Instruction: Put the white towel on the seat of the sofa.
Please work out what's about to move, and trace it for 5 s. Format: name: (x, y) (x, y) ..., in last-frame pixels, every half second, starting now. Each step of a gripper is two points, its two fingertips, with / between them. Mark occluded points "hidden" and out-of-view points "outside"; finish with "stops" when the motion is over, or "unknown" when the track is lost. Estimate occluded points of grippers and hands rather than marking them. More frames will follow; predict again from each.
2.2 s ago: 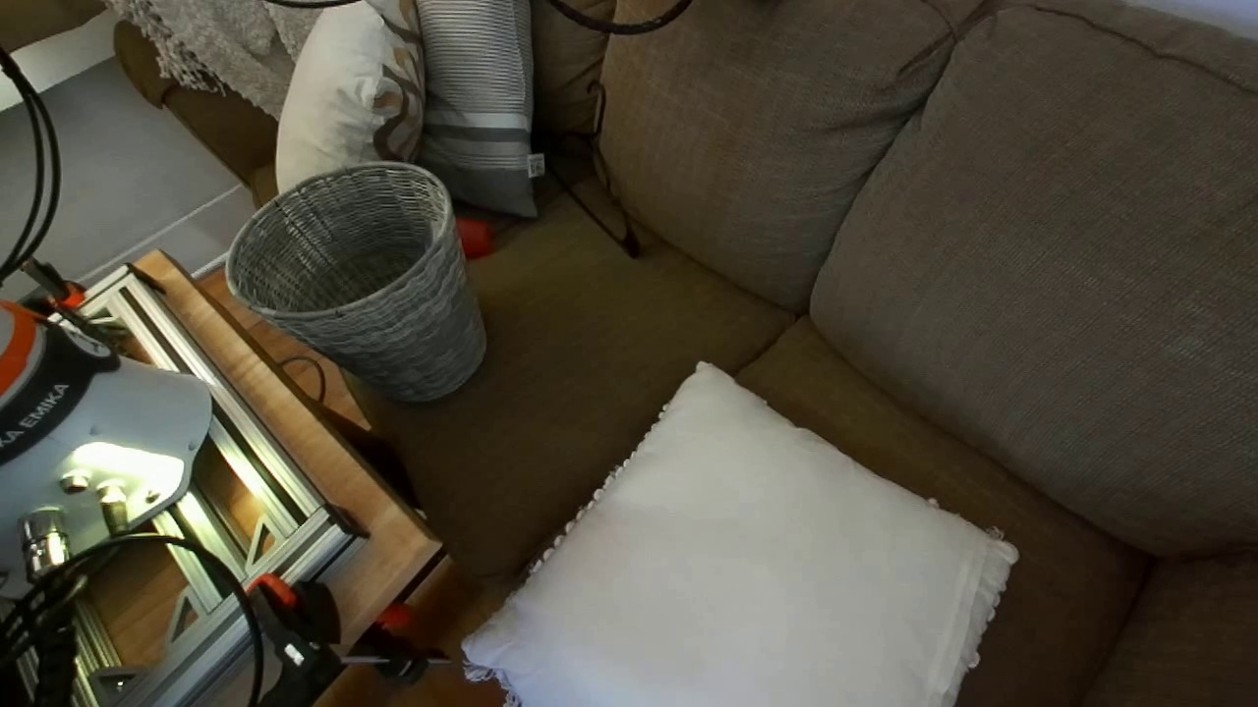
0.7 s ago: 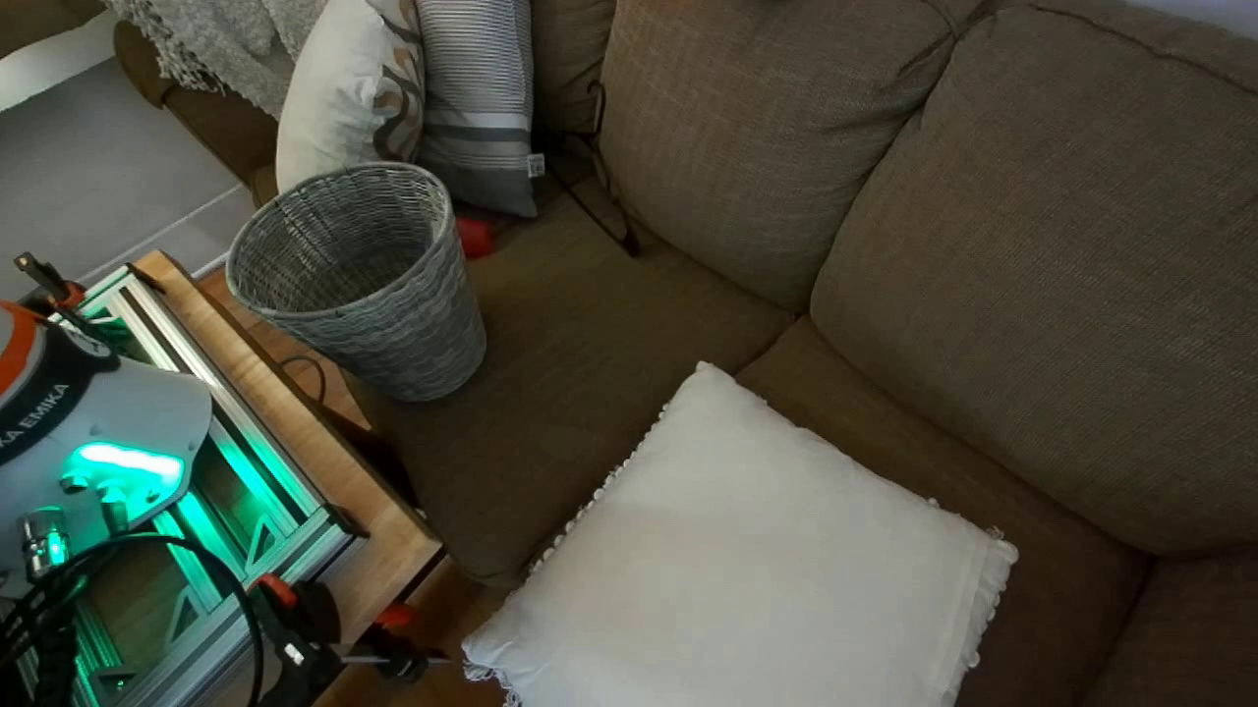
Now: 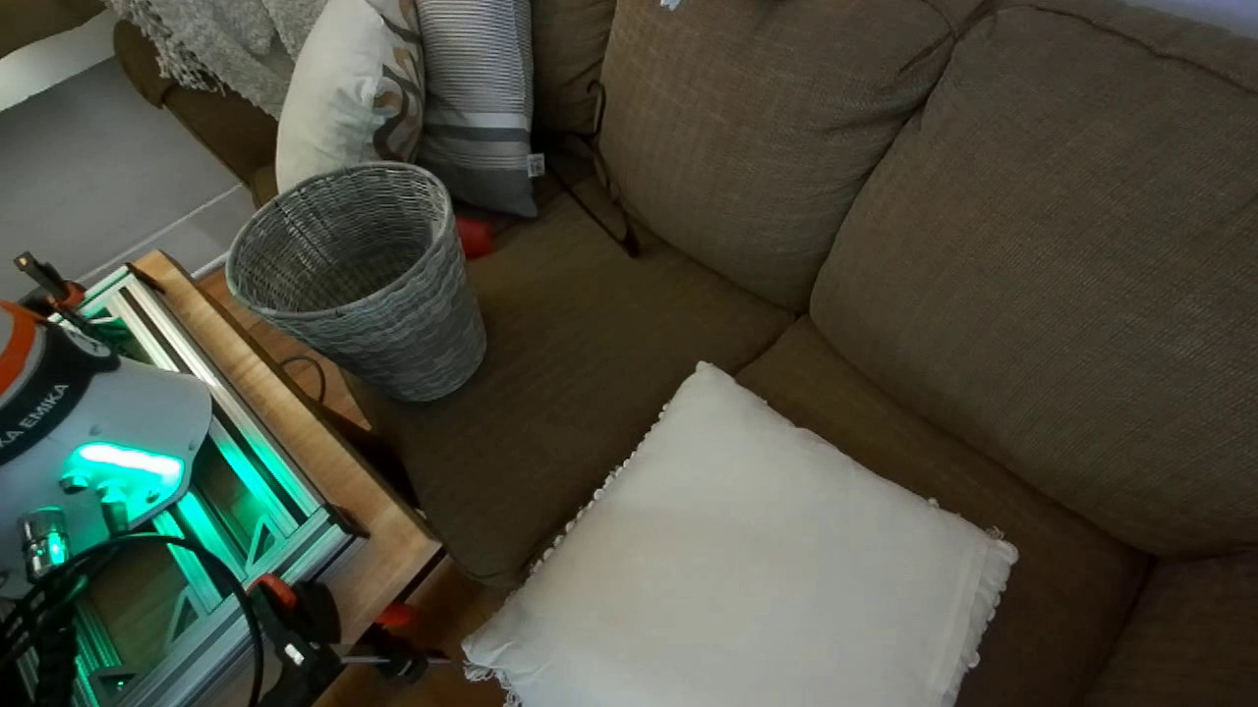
white towel: (668, 2) (606, 71) (601, 90) (582, 172) (547, 281) (531, 330) (542, 344) (577, 356) (614, 352) (610, 336) (605, 346)
gripper: outside (549, 1)/(547, 13) outside (556, 103)/(552, 111) (527, 229)/(520, 234) (518, 284)/(510, 289) (514, 296)/(507, 301) (569, 303)/(563, 309) (621, 311)/(616, 317) (603, 286)/(598, 291) (594, 316)/(588, 320)

